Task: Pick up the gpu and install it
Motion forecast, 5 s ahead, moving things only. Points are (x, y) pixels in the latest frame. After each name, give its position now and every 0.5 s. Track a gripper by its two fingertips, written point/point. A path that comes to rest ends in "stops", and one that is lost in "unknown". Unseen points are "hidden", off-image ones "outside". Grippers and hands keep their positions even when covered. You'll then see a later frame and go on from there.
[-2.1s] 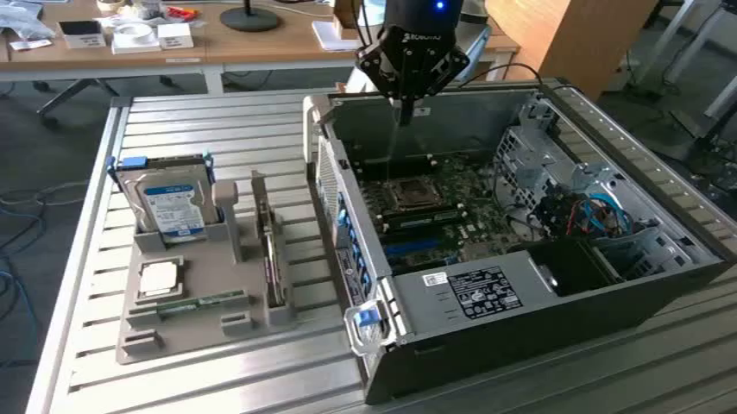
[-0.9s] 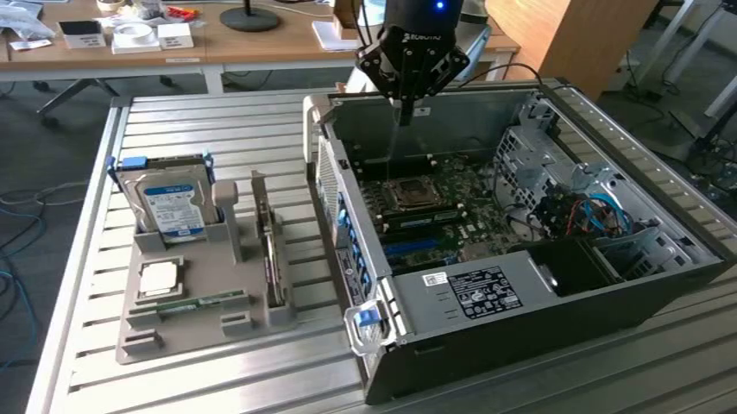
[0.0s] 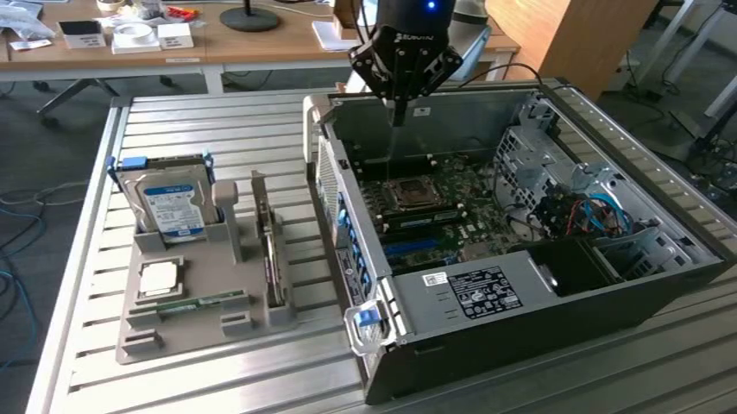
gripper: (395, 121)/(394, 121) (390, 121)/(389, 121) (384, 122)/(383, 122) (376, 122)/(376, 122) (369, 123)/(368, 123) (361, 124)/(360, 124) (352, 124)/(352, 124) (343, 125)/(343, 125) (335, 126)/(334, 126) (326, 126)/(325, 126) (317, 127)/(317, 127)

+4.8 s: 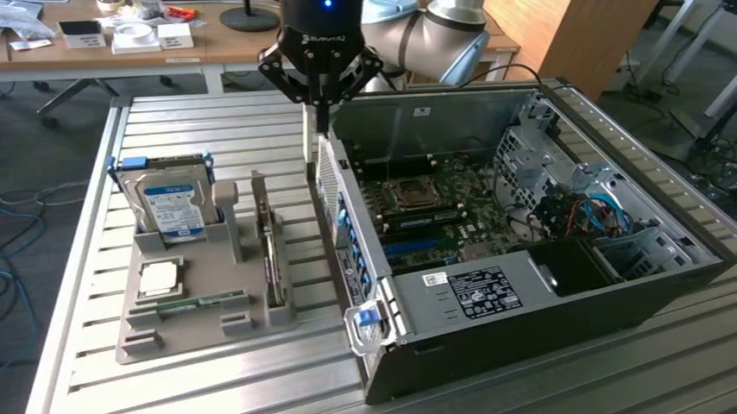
gripper: (321, 127)/(320, 127) (312, 128)/(311, 128) (303, 128)/(302, 128) (294, 129)/(294, 129) (285, 130)/(285, 130) (276, 130)/(276, 131) (269, 131)/(268, 131) (267, 131)/(266, 131) (261, 132)/(260, 132) (255, 132)/(255, 132) (253, 133)/(253, 133)

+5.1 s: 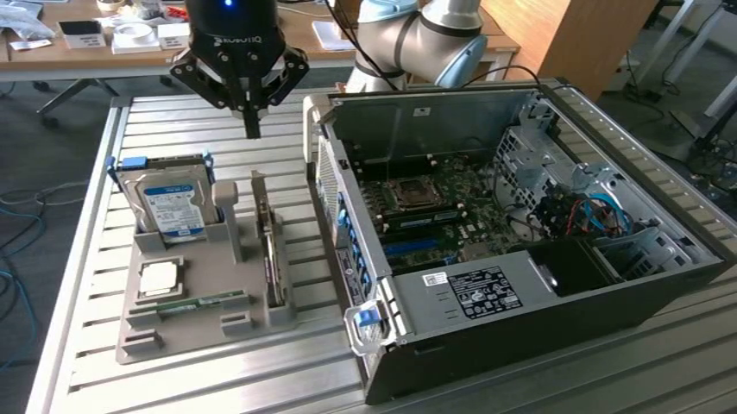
gripper: (253, 133)/(253, 133) (253, 133)/(252, 133) (251, 134)/(250, 134) (249, 136)/(249, 136) (248, 139)/(247, 139) (246, 142)/(246, 142) (246, 143)/(246, 143) (246, 143)/(246, 143) (247, 146)/(246, 146) (247, 151)/(246, 151) (247, 158)/(246, 158)

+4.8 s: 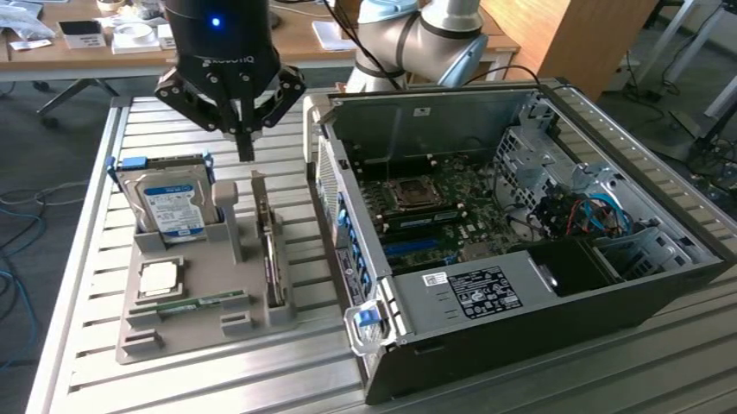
gripper: (247, 155)/(246, 155) (247, 162)/(246, 162) (247, 169)/(246, 169) (246, 175)/(246, 175) (246, 176)/(246, 176) (246, 176)/(246, 176) (248, 176)/(247, 176) (248, 179)/(247, 179) stops

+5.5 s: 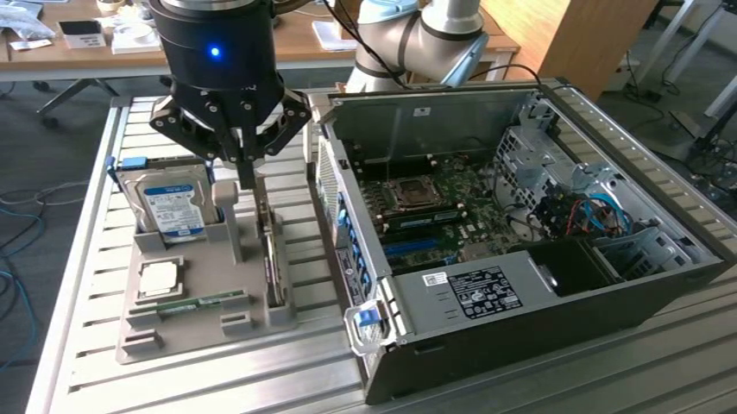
gripper: (249, 182)/(248, 182) (257, 181)/(239, 183) (264, 180)/(232, 183) (268, 180)/(228, 183) (268, 183)/(229, 186) (269, 189)/(230, 192) (269, 194)/(231, 197) (269, 194)/(231, 197) (269, 194)/(231, 197) (270, 198)/(232, 201) (270, 202)/(233, 206)

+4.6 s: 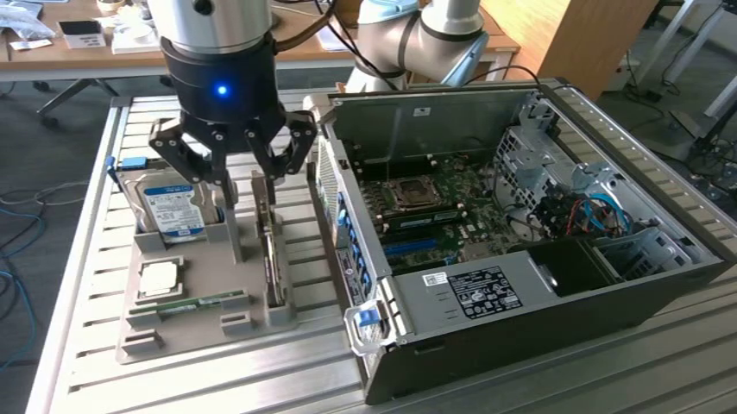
gripper: (270, 199)/(232, 202) (270, 203)/(233, 207) (271, 211)/(235, 214) (271, 211)/(235, 215) (271, 213)/(235, 216) (272, 218)/(236, 222) (272, 223)/(237, 227) (273, 228)/(239, 232) (273, 232)/(239, 235) stops

